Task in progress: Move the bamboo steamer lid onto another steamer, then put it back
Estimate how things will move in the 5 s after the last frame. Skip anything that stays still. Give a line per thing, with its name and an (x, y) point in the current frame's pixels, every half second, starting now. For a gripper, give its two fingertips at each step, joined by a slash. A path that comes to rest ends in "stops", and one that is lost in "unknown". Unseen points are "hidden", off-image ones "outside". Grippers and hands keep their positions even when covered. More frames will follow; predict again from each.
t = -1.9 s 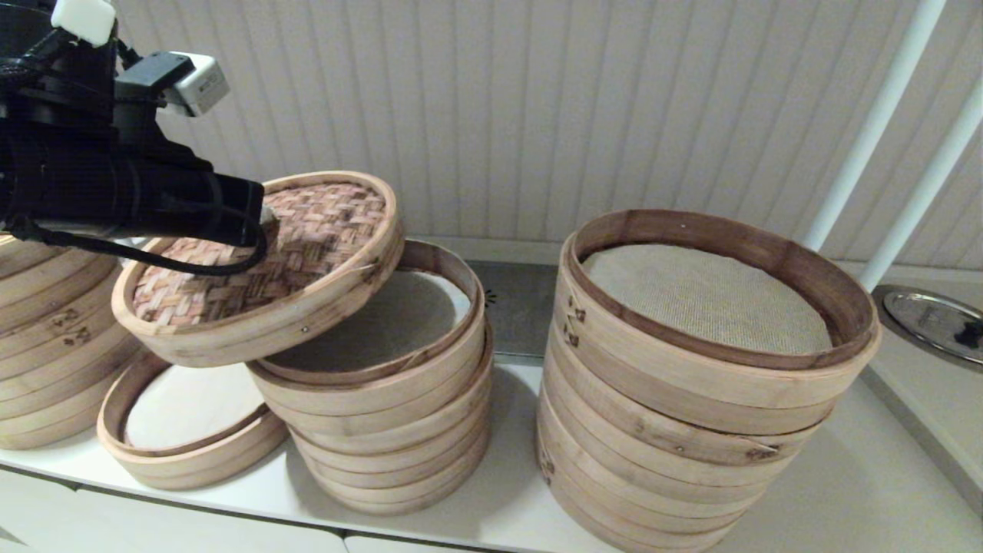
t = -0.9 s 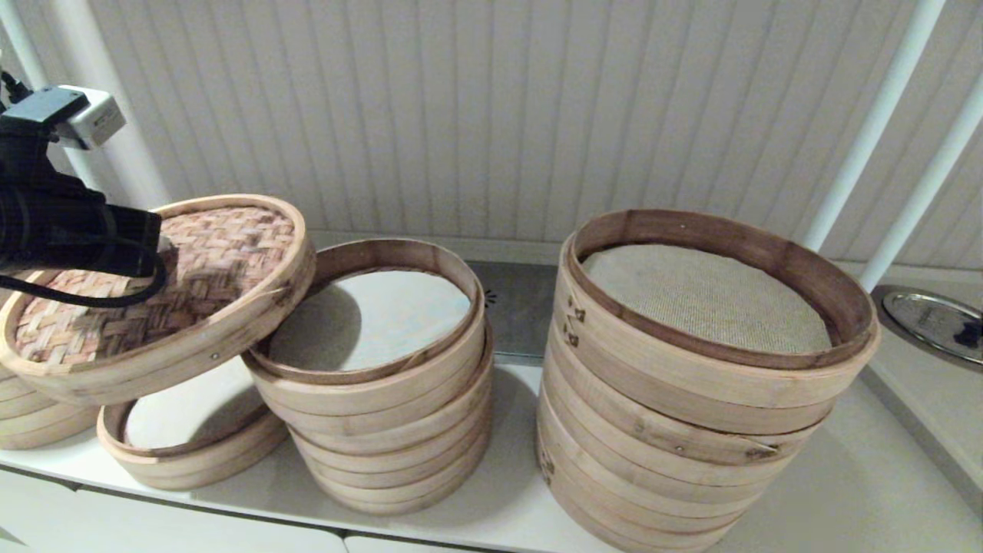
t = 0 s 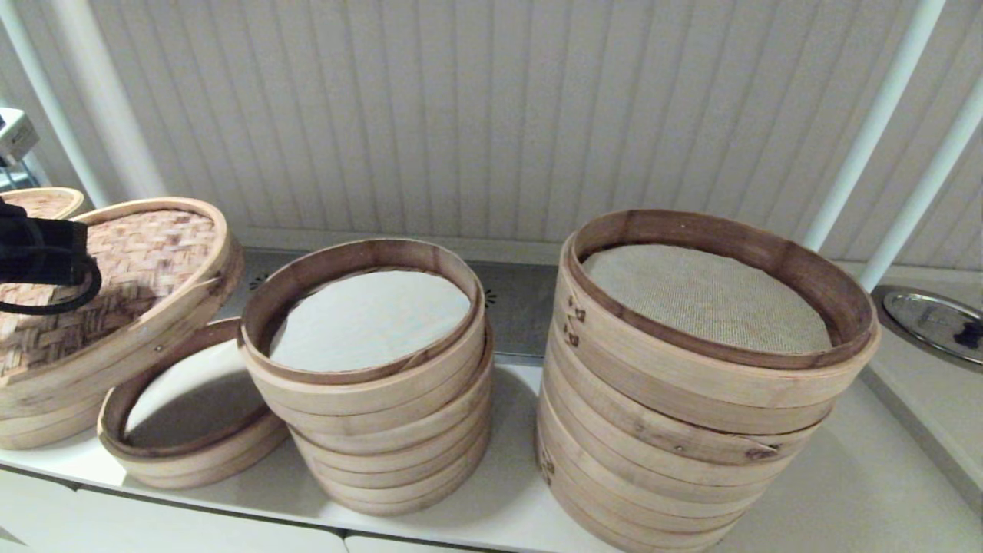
woven bamboo steamer lid: (81, 306) (64, 307) (63, 315) (69, 320) (84, 333) (109, 351) (146, 369) (162, 375) (181, 370) stops
robot's left gripper: (72, 248)/(76, 248) (53, 253)/(56, 253) (52, 261)/(56, 261) (65, 267)/(68, 268) (84, 283)/(87, 283) (109, 301)/(112, 301) (144, 323)/(147, 323) (162, 334)/(164, 334) (176, 331)/(179, 331) stops

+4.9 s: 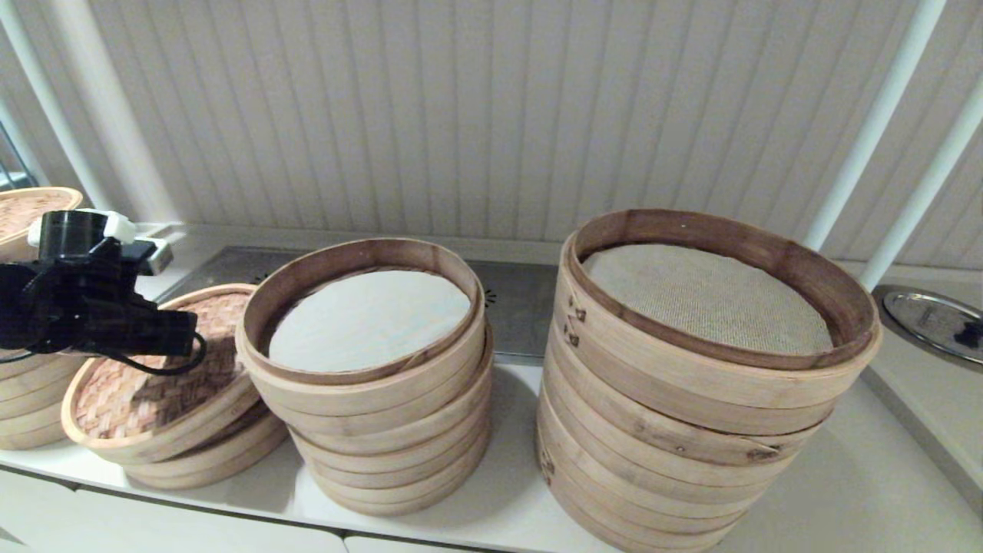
robot's left gripper: (173, 334)/(175, 334) (174, 337)/(176, 337) (178, 342)/(181, 343) (186, 328)/(188, 328) (196, 335)/(198, 336) (199, 348)/(201, 348) (196, 353)/(198, 354) (186, 356)/(207, 358) (152, 317)/(212, 322) (36, 227)/(129, 227) outside

